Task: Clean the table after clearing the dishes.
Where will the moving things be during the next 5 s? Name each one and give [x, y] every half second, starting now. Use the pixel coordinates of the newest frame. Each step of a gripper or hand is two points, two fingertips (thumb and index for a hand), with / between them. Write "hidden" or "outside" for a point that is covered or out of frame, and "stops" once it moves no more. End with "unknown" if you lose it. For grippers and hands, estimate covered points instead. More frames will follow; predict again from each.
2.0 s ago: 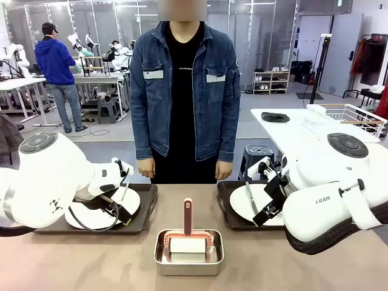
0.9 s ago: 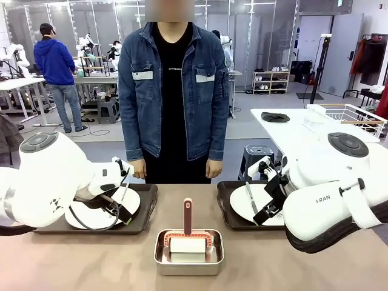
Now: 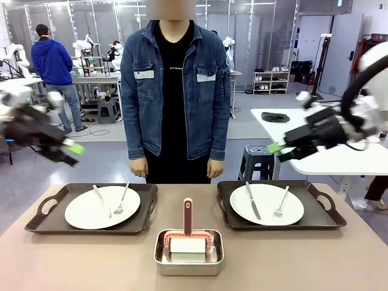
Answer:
dark brown tray: [279, 205] [279, 205] [279, 205] [279, 205] [279, 205] [279, 205] [277, 204] [260, 179] [278, 150] [284, 141] [289, 131]
white plate: [267, 204] [267, 204] [267, 204] [267, 204] [267, 204] [267, 204] [265, 203] [253, 179] [277, 150] hidden hidden
silver table knife: [253, 201] [253, 201] [253, 201] [253, 201] [253, 201] [253, 201] [251, 199] [242, 178] [270, 152] hidden hidden
silver fork: [281, 203] [281, 203] [281, 203] [281, 203] [281, 203] [281, 203] [279, 201] [265, 175] [280, 145] hidden hidden
hand on the left: [147, 173]/[145, 177] [147, 173]/[145, 177] [148, 175]/[145, 179] [150, 178]/[148, 182] [182, 175]/[182, 180] [217, 186]/[213, 194] [219, 188]/[215, 195] [206, 171]/[204, 178] [252, 157]/[247, 162] [270, 147]/[266, 153] [288, 138]/[285, 144]
hand on the right: [208, 174]/[210, 178] [208, 174]/[210, 178] [209, 174]/[212, 178] [212, 170]/[214, 174] [260, 167]/[266, 170] [309, 181]/[319, 186] [304, 186]/[315, 186] [275, 161]/[284, 159] [263, 133]/[269, 131] outside outside
robot's left gripper: [87, 156]/[82, 165] [4, 151]/[6, 171] outside stops
robot's right gripper: [275, 161]/[266, 151] [352, 170]/[353, 149] outside outside outside outside outside outside outside outside [294, 164]/[289, 160]

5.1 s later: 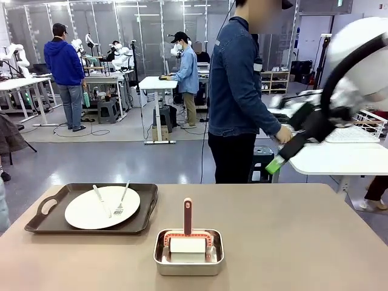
hand on the left: [292, 136]/[289, 142] outside outside outside [294, 129]/[290, 133] [291, 127]/[287, 132] outside outside outside outside outside
robot's right gripper: [277, 168]/[272, 168] [237, 187]/[236, 203] [239, 187]/[238, 203] [239, 187]/[238, 203] [209, 192]/[211, 210] [197, 199]/[198, 216] [193, 207]/[192, 225] [193, 210]/[191, 228] [188, 204]/[186, 221] [188, 213]/[188, 216] [188, 214]/[188, 219]

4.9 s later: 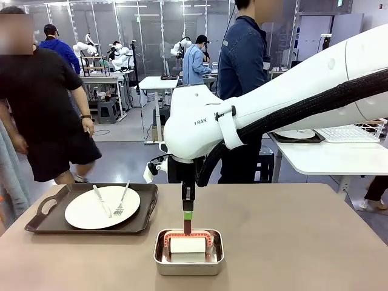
pink lint roller: [188, 233] [190, 228] [198, 204] [222, 186] [238, 189] [238, 187] [244, 192] [237, 201] [240, 208] [255, 210] [276, 211]
silver table knife: hidden hidden [326, 112] [326, 116] hidden hidden hidden hidden hidden hidden [324, 121]
silver fork: [294, 129] [294, 129] [294, 129] [294, 129] [294, 129] hidden hidden hidden [293, 96] [290, 94] [317, 86]
dark grey cloth: hidden hidden [267, 106] [269, 107] hidden hidden hidden [295, 92] [294, 98] [286, 95] [273, 99]
hand on the left: outside outside [326, 105]/[322, 110] [326, 107]/[321, 112] outside outside outside outside [289, 95]/[288, 101] [286, 96]/[284, 102] [316, 87]/[317, 93]
robot's right gripper: [188, 213]/[188, 219] [188, 214]/[188, 219] [197, 192]/[196, 197] [231, 168]/[227, 171] [249, 176]/[244, 177] [248, 174]/[243, 175] [258, 181]/[253, 180] [250, 193]/[245, 190] [253, 203]/[248, 199] [269, 205]/[264, 202] [290, 206]/[285, 203]

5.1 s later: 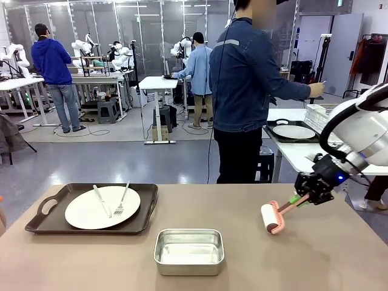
pink lint roller: [281, 212] [311, 213] [337, 213] [352, 209] [353, 194] [351, 191] [352, 192] [352, 191] [332, 181] [268, 171] [207, 189]
white plate: [294, 132] [294, 132] [294, 132] [294, 131] [294, 124] [297, 111] [300, 107] [305, 104] [308, 102] [320, 93] [350, 84]
silver fork: [322, 84] [328, 99] [329, 106] [330, 107] [330, 107] [330, 107] [330, 107] [330, 107] [330, 107] hidden [330, 107]
dark grey cloth: [271, 100] [269, 102] [273, 104] [279, 107] [285, 106] [292, 105] [293, 104] [294, 100] [285, 97] [274, 93] hidden
hand on the left: [323, 85]/[323, 91] [326, 98]/[323, 105] [317, 111]/[314, 116] [292, 132]/[289, 135] [296, 123]/[297, 129] [296, 109]/[296, 113] [296, 107]/[294, 111] [297, 106]/[293, 110] [296, 103]/[292, 108] [307, 97]/[303, 101] outside
robot's right gripper: [296, 206]/[291, 203] [328, 207]/[323, 204] [354, 205]/[349, 203] [366, 200]/[359, 199] [366, 179]/[360, 179] [364, 179]/[358, 179] [365, 179]/[358, 179] [365, 179]/[358, 179] [349, 168]/[344, 169] [275, 153]/[273, 155] [206, 169]/[206, 173]

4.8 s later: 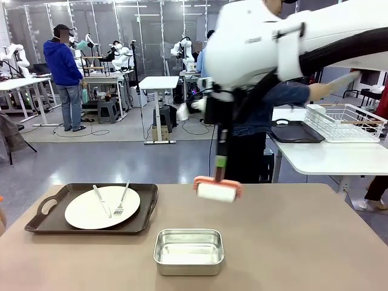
pink lint roller: [218, 179] [195, 200] [193, 204] [189, 213] [186, 218] [186, 226] [186, 231] stops
white plate: [340, 82] [359, 91] [357, 110] [359, 113] stops
hand on the left: [332, 87]/[328, 93] outside [363, 97]/[370, 102] [359, 105]/[365, 109] [279, 144]/[272, 148] [258, 152]/[248, 155] [258, 149]/[249, 152] [257, 149]/[248, 152] [253, 149]/[244, 152] outside [158, 167]/[155, 173]
hand on the right: outside outside outside outside outside outside outside outside outside [249, 151]/[252, 155] [237, 160]/[238, 165]
robot's right gripper: [228, 160]/[226, 163] [197, 182]/[196, 186] [195, 184]/[194, 189] [189, 193]/[189, 198] [186, 198]/[185, 202] [186, 208]/[186, 212] [186, 212]/[186, 218] [185, 199]/[184, 214] [186, 192]/[185, 208] stops

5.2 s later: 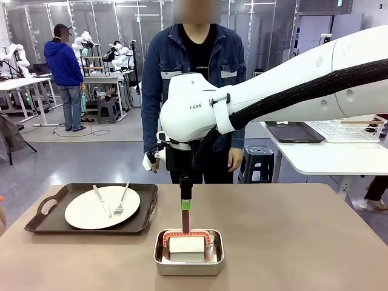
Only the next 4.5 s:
dark brown tray: [95, 209] [95, 209] [95, 209] [95, 209] [95, 209] [95, 209] [95, 209] [146, 191] [234, 155] [284, 125]
white plate: [102, 207] [102, 207] [102, 207] [102, 207] [102, 207] [102, 207] [102, 207] [152, 188] [237, 152] [282, 124]
silver table knife: [102, 202] [102, 202] [102, 202] [102, 202] [102, 202] [102, 202] [102, 202] [145, 186] [228, 154] [276, 126]
silver fork: [122, 199] [122, 199] [122, 199] [122, 199] [122, 199] [122, 199] [122, 199] [165, 180] [237, 146] [274, 120]
hand on the left: [158, 167]/[155, 173] [171, 168]/[169, 172] [169, 176]/[167, 181] [154, 180]/[151, 184] [135, 180]/[132, 185] [103, 183]/[97, 186] [69, 190]/[56, 190] [109, 178]/[101, 181] [200, 155]/[195, 161] [278, 135]/[273, 141]
hand on the right: [229, 166]/[230, 172] [233, 180]/[236, 184] [242, 181]/[245, 185] [227, 181]/[230, 185] [216, 182]/[219, 185] [195, 185]/[199, 188] [153, 190]/[159, 195] [186, 171]/[192, 174] [234, 138]/[241, 138] [257, 115]/[262, 115]
robot's right gripper: [187, 192]/[185, 209] [203, 169]/[196, 176] [287, 170]/[285, 156] [387, 194]/outside outside outside stops

